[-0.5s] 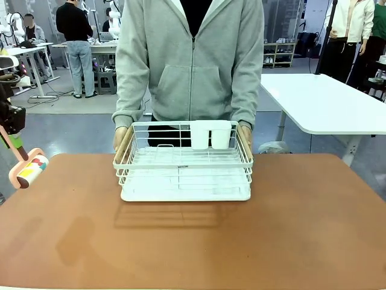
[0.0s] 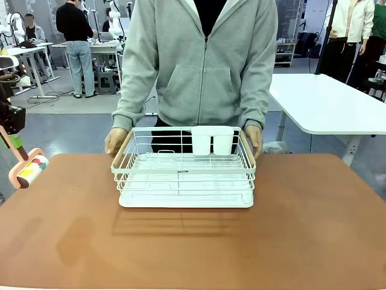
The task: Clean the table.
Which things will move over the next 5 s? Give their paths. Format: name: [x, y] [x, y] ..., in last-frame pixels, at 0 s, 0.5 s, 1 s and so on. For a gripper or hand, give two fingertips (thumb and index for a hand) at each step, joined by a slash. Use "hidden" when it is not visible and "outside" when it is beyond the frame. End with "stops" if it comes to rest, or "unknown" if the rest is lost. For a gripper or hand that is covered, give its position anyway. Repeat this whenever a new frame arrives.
pink lint roller: [33, 164] [33, 164] [33, 164] [39, 164] [49, 164] [59, 164] [71, 166] [74, 172] [73, 181] [72, 183] [70, 189]
hand on the left: [119, 148]/[112, 156] [137, 148]/[131, 155] [156, 149]/[150, 154] [156, 147]/[151, 152] [145, 144]/[141, 150] [135, 142]/[130, 147] [144, 142]/[140, 149] [147, 141]/[143, 149] stops
hand on the right: [255, 147]/[256, 159] [248, 146]/[249, 157] [241, 146]/[243, 154] [232, 144]/[234, 152] [221, 142]/[224, 150] [210, 140]/[213, 148] [213, 141]/[215, 149] [218, 141]/[221, 149] [220, 141]/[222, 149] stops
robot's left gripper: [17, 147]/[10, 147] [17, 147]/[10, 147] [18, 147]/[11, 148] [44, 143]/[37, 146] [53, 141]/[48, 145] [58, 148]/[55, 152] [66, 153]/[63, 158] [67, 160]/[65, 165] [68, 166]/[61, 177] [68, 164]/[56, 181] [59, 164]/[40, 186]

